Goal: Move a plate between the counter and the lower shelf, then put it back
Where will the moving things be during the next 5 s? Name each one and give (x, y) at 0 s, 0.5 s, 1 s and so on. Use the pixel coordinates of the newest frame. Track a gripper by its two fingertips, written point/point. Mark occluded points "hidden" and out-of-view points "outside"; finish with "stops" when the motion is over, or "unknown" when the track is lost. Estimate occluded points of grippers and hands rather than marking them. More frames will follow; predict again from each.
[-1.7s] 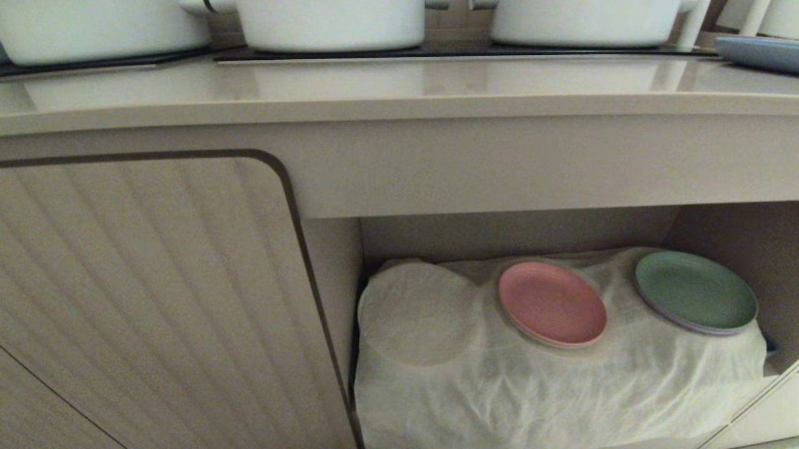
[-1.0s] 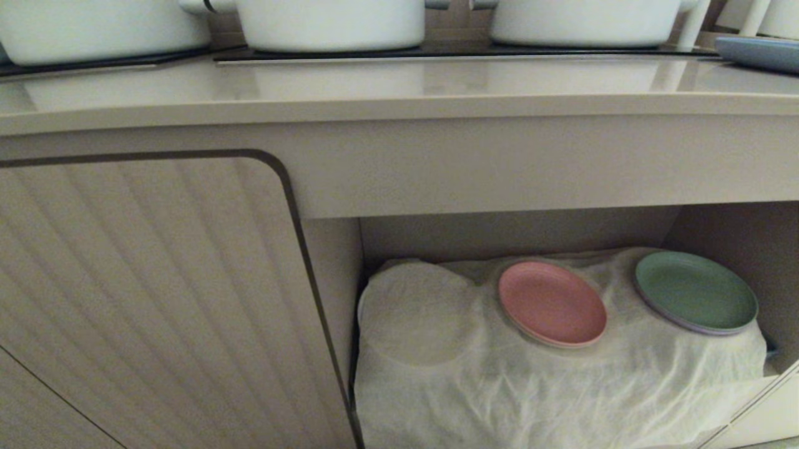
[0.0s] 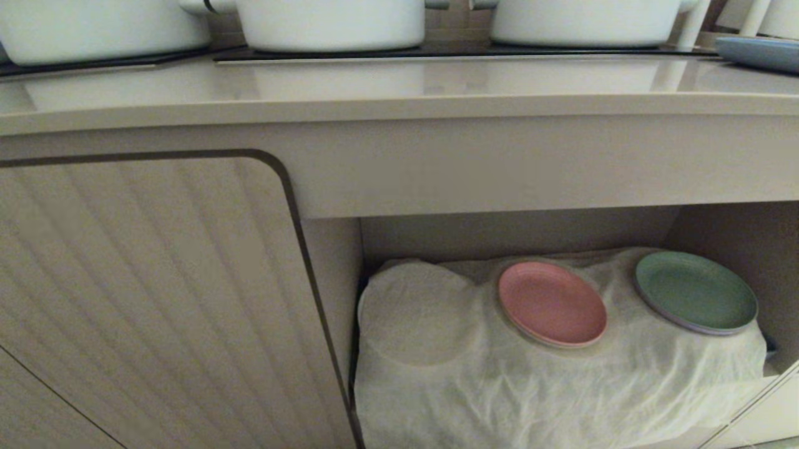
blue plate: (797, 56) (797, 56) (797, 56) (782, 56) (731, 53) (680, 52) (658, 53) (658, 56) (638, 111) (616, 166) (598, 211)

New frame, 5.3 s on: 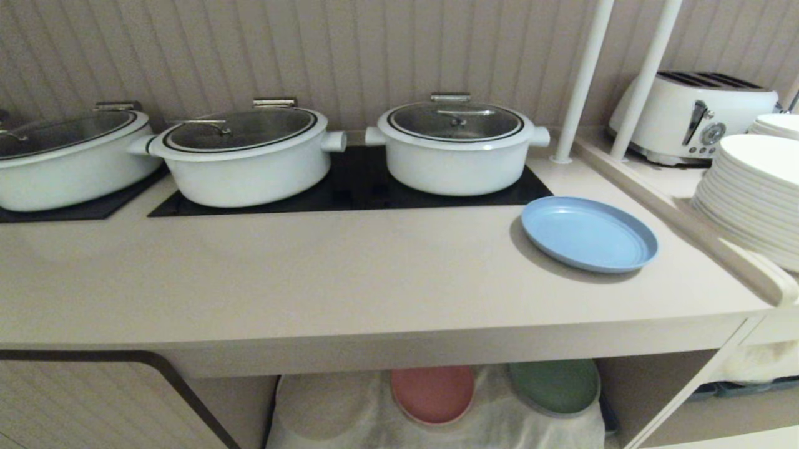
blue plate: (589, 233) (575, 266) (567, 285) (563, 297) (561, 304) stops
robot's right gripper: outside outside outside outside outside outside outside outside outside outside (775, 352)/(778, 352)

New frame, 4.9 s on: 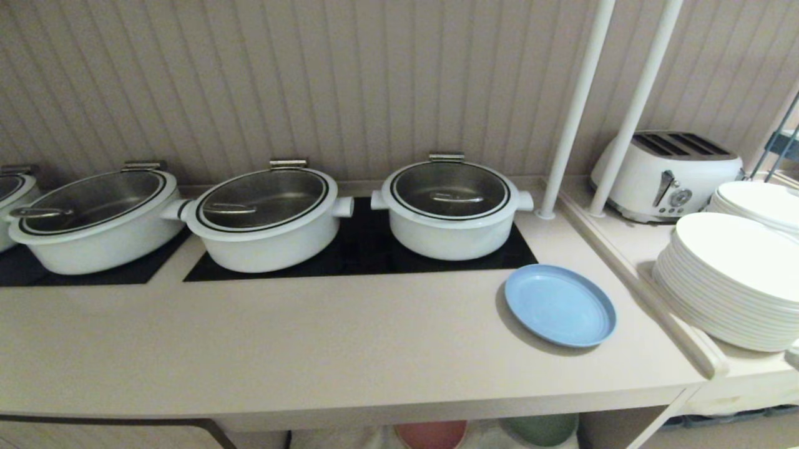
robot's right gripper: (785, 358)/(788, 358) (710, 323)/(713, 323) (653, 326)/(655, 327) (632, 315)/(634, 315) (621, 295)/(623, 295) (618, 307)/(620, 307) (602, 309)/(623, 307) (589, 299)/(625, 297) (580, 303)/(620, 300) (577, 310)/(618, 307) (575, 312)/(617, 310)

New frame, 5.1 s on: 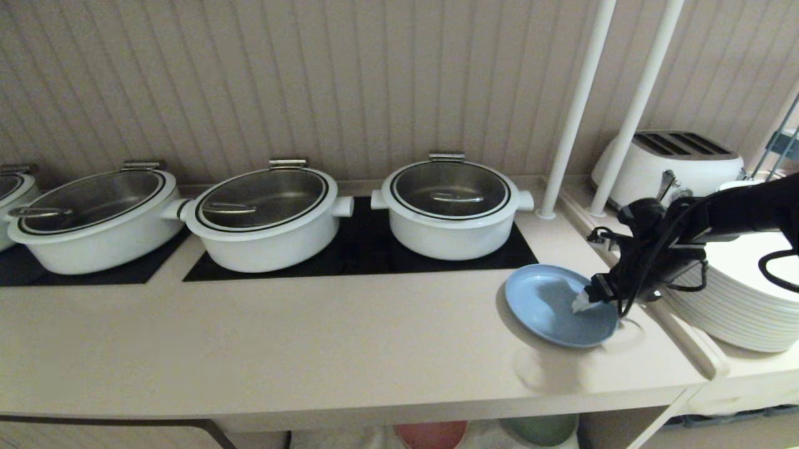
blue plate: (561, 304) (558, 306) (555, 308) (554, 308) (556, 314) (566, 327) (568, 323) (572, 328) (581, 342) (596, 376) (610, 404)
robot's right gripper: (575, 313)/(617, 310) (582, 311)/(609, 309) (592, 307)/(596, 306) (593, 306)/(597, 306) (599, 305)/(602, 305) (612, 311)/(615, 310) (620, 313)/(623, 314) (619, 309)/(622, 309) (636, 333)/(639, 333) (658, 364)/(662, 365) (676, 398)/(679, 398)

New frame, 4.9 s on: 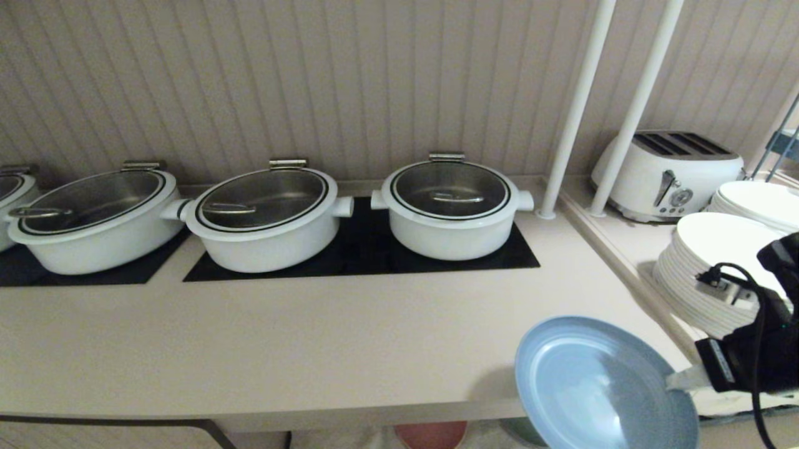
blue plate: (607, 397) (618, 425) (618, 443) stops
robot's right gripper: (671, 387)/(674, 388) (687, 421)/(690, 421) outside outside outside outside outside outside outside stops

